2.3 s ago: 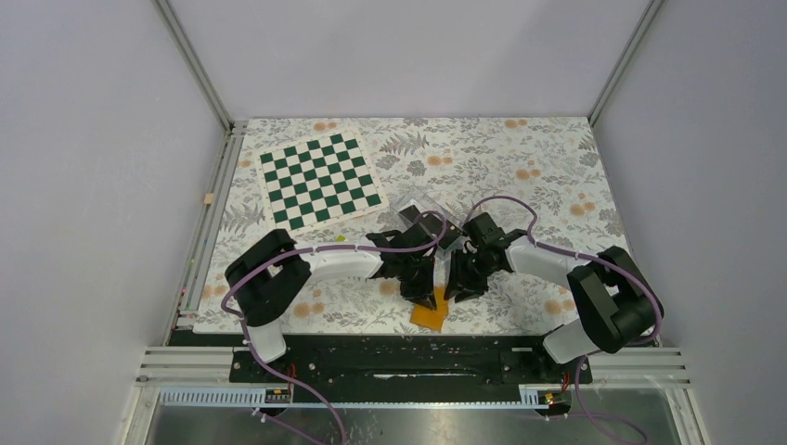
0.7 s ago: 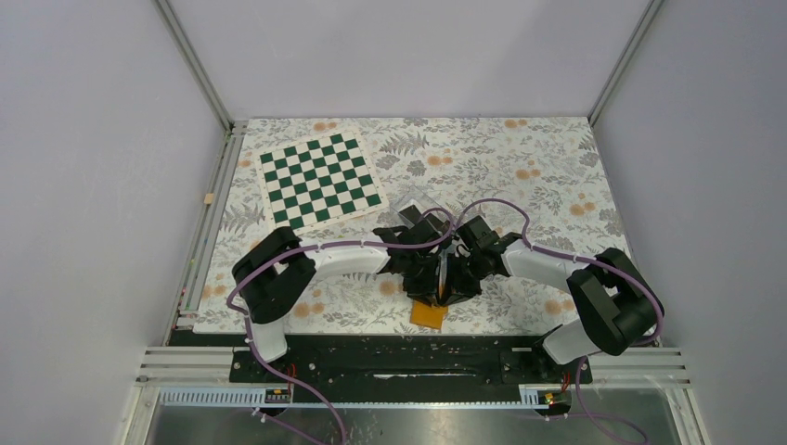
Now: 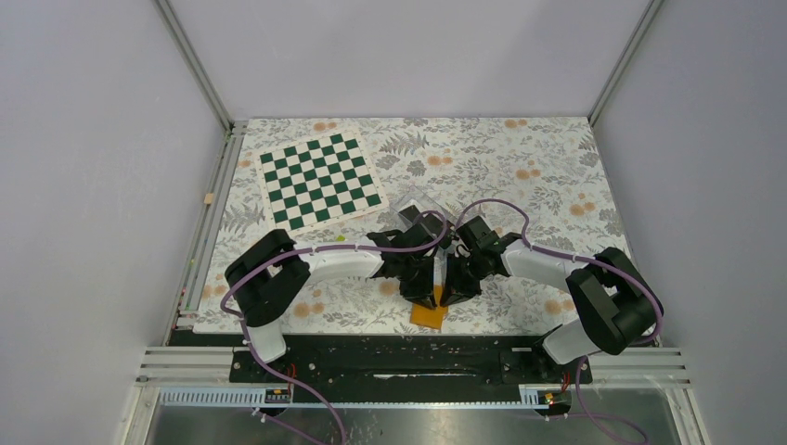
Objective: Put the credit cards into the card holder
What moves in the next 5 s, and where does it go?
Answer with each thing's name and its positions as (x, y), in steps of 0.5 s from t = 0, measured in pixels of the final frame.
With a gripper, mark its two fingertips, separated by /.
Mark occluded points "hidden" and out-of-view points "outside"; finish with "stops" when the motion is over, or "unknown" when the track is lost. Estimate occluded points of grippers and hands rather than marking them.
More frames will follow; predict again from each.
robot's left gripper: (433, 306)/(435, 306) (435, 304)/(436, 304) (433, 303)/(433, 303) (433, 302)/(434, 302) (429, 302)/(430, 302) (429, 303)/(430, 303) (424, 300)/(427, 300) (424, 300)/(424, 300) (416, 299)/(420, 299) (414, 300)/(424, 299) (424, 300)/(426, 299)

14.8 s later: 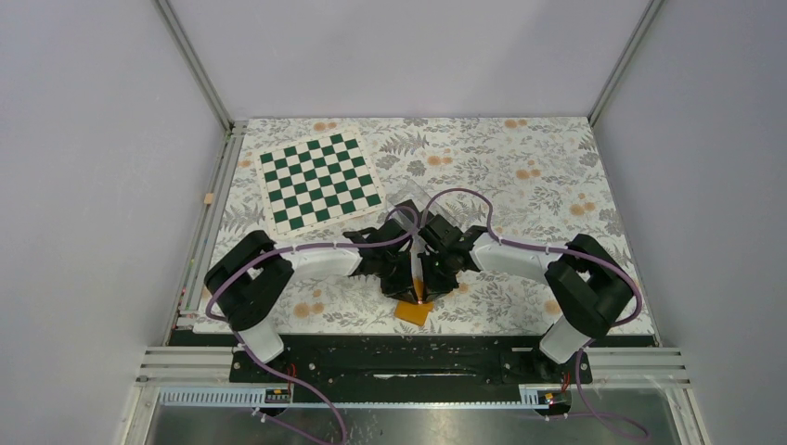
robot's left gripper: (417, 302)/(417, 302) (418, 302)/(419, 302) (420, 299)/(420, 299) (418, 297)/(419, 297) (418, 295)/(418, 295) (415, 298)/(416, 298) (415, 299)/(416, 299) (419, 300)/(419, 300) (419, 300)/(419, 300) (418, 300)/(419, 300) (404, 288)/(429, 284)

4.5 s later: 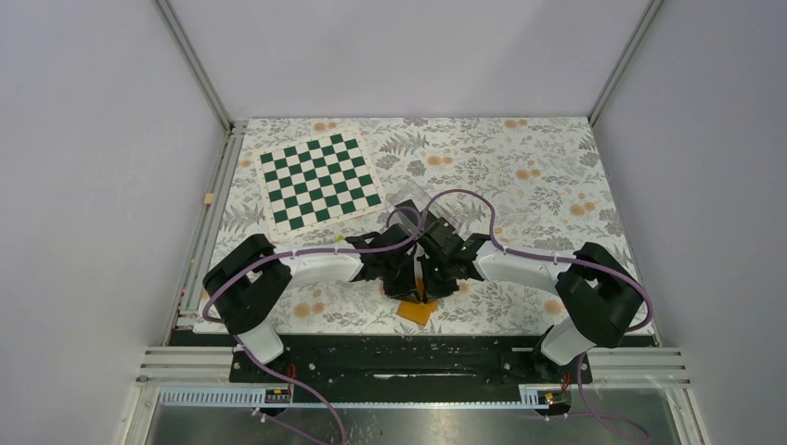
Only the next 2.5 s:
robot's left gripper: (418, 300)/(419, 300) (403, 286)/(428, 281) (312, 233)/(335, 221) (274, 240)/(309, 236) (264, 218)/(298, 214) (269, 212)/(303, 209)
robot's right gripper: (425, 301)/(425, 301) (428, 290)/(432, 289) (490, 253)/(524, 258) (517, 250)/(552, 252) (519, 213)/(552, 218) (518, 212)/(551, 217)

